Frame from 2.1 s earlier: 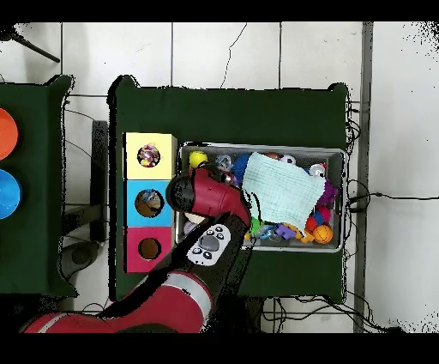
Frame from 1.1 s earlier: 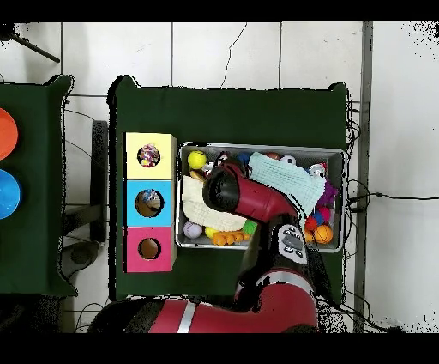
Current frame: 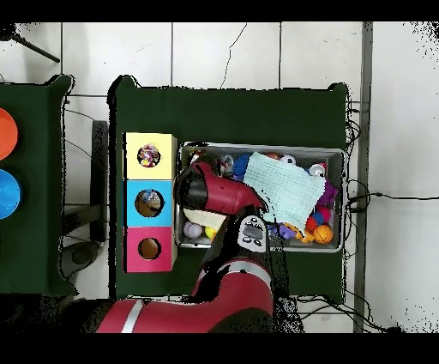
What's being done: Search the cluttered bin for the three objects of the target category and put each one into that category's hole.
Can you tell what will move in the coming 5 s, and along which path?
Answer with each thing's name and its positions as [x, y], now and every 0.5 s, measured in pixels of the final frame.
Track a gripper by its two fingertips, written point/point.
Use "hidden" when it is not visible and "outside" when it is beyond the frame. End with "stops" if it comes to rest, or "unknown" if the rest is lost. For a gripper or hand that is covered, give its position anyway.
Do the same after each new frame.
gripper: [208, 152]/[220, 157] [216, 155]/[228, 160] [222, 158]/[234, 162] [230, 162]/[242, 167] [235, 153]/[246, 159] [239, 154]/[241, 155] [232, 154]/[232, 154] [223, 154]/[223, 154] [213, 157]/[225, 162] [218, 160]/[230, 164] [221, 158]/[233, 162]

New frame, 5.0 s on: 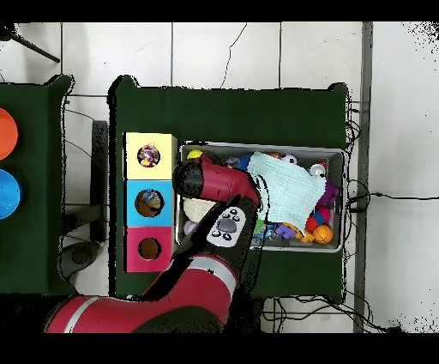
gripper: [221, 158]/[233, 162] [223, 157]/[235, 162] [225, 170]/[236, 176] [229, 163]/[239, 170] [234, 154]/[243, 162] [234, 154]/[243, 162] [226, 155]/[236, 163] [230, 156]/[230, 156] [227, 156]/[227, 156] [223, 157]/[223, 157] [222, 156]/[222, 156]

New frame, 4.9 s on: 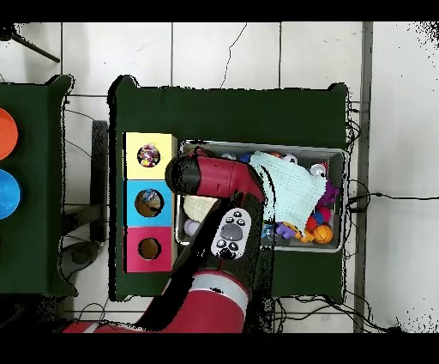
gripper: [221, 156]/[221, 156] [229, 150]/[229, 150] [232, 147]/[245, 154] [230, 150]/[243, 157] [223, 149]/[235, 155] [219, 156]/[231, 161] [221, 156]/[233, 162] [224, 156]/[235, 161] [226, 157]/[237, 163] [235, 155]/[246, 161] [237, 151]/[248, 157]

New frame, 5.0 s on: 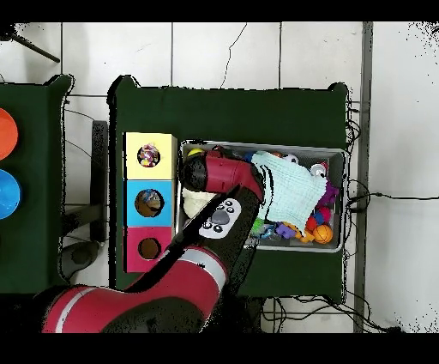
gripper: [237, 151]/[248, 157] [237, 152]/[248, 159] [233, 166]/[243, 172] [233, 163]/[244, 170] [234, 157]/[242, 162] [235, 155]/[240, 158] [234, 155]/[239, 158] [233, 159]/[233, 159] [231, 160]/[231, 160] [223, 164]/[223, 164] [207, 180]/[207, 180]

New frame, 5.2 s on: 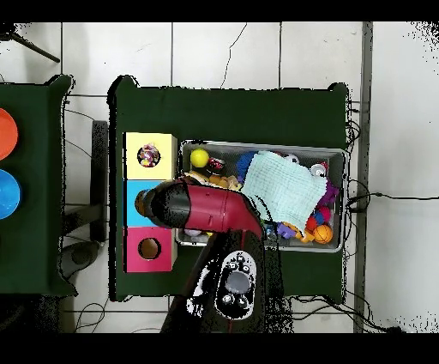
clear plastic bottle: hidden hidden [168, 210] [155, 212] [152, 210] [154, 206] stops
gripper: [205, 181]/[205, 181] [190, 194]/[190, 194] [173, 205]/[173, 205] [154, 208]/[154, 208] [148, 207]/[148, 207] [152, 201]/[152, 201] [151, 198]/[151, 198] [150, 197]/[152, 198] [147, 195]/[156, 199] stops

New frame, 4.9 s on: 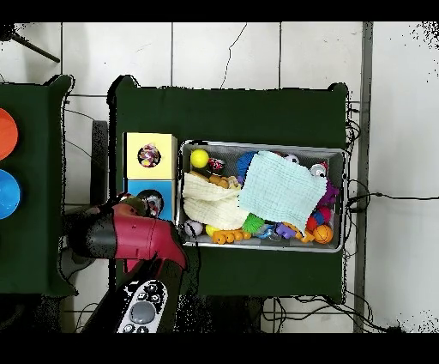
gripper: [148, 196]/[155, 199] [148, 196]/[154, 199] [148, 196]/[154, 198] [151, 196]/[156, 199] [148, 195]/[153, 198] [146, 193]/[151, 196] [145, 193]/[151, 197] [143, 193]/[155, 200] [143, 193]/[155, 200] [139, 199]/[151, 206] [137, 208]/[151, 213]

